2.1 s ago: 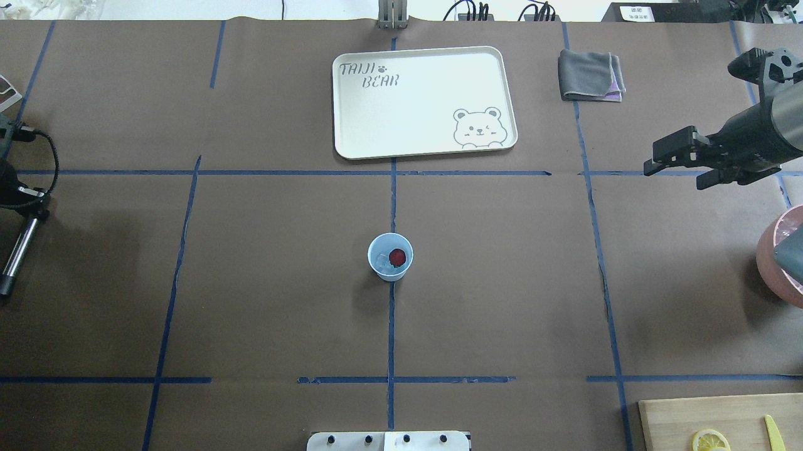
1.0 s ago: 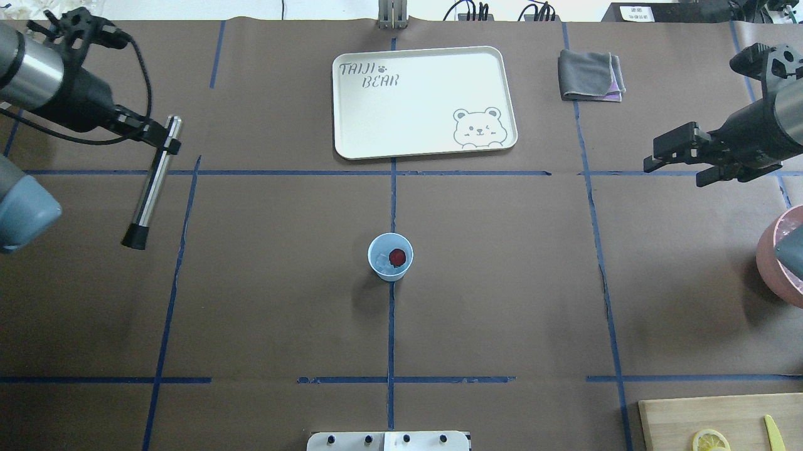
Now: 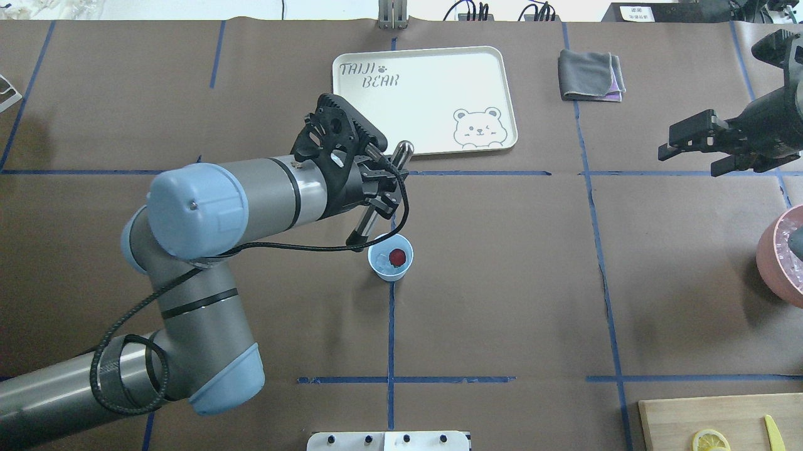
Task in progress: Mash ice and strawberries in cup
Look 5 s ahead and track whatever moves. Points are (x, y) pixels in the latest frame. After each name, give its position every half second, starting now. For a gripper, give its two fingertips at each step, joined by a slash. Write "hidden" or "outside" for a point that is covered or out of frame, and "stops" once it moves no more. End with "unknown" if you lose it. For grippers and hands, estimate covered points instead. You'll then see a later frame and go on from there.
steel muddler with black tip: (379, 198) (407, 190) (413, 198) (408, 209) (404, 219) (405, 222) (403, 209) (353, 166) (237, 172) (134, 193) (66, 215)
robot's left gripper: (395, 162)/(407, 174) (421, 153)/(434, 165) (423, 163)/(435, 174) (414, 173)/(426, 184) (412, 192)/(424, 203) (411, 196)/(422, 208) (415, 175)/(427, 187) (364, 128)/(377, 139) (250, 133)/(263, 142) (136, 159)/(151, 163) (62, 192)/(78, 193)

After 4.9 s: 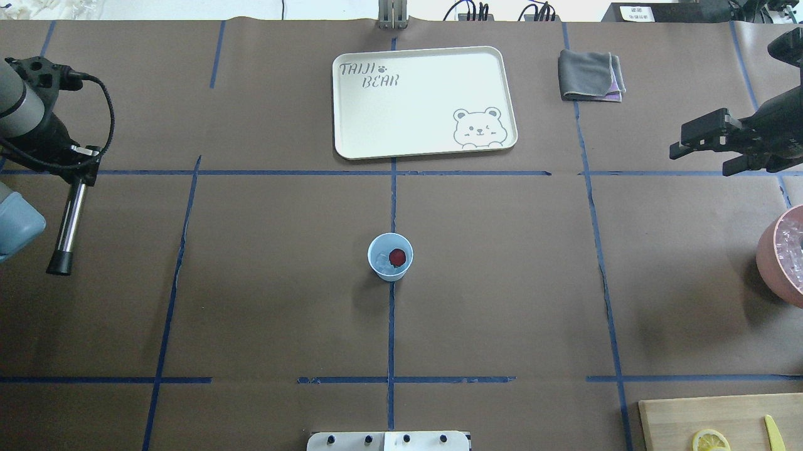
steel muddler with black tip: (73, 213) (45, 221) (17, 230) (2, 234) stops
robot's left gripper: (77, 183)/(94, 185) (29, 208)/(45, 210) (11, 217)/(27, 218) (1, 218)/(16, 220) (1, 219)/(16, 220) outside/(23, 218) outside outside outside outside outside
robot's right gripper: (672, 155)/(722, 170) (672, 154)/(722, 170) (672, 154)/(722, 169) (672, 154)/(722, 169) (672, 153)/(722, 169) (672, 153)/(722, 168) (698, 143)/(749, 156) outside outside outside outside

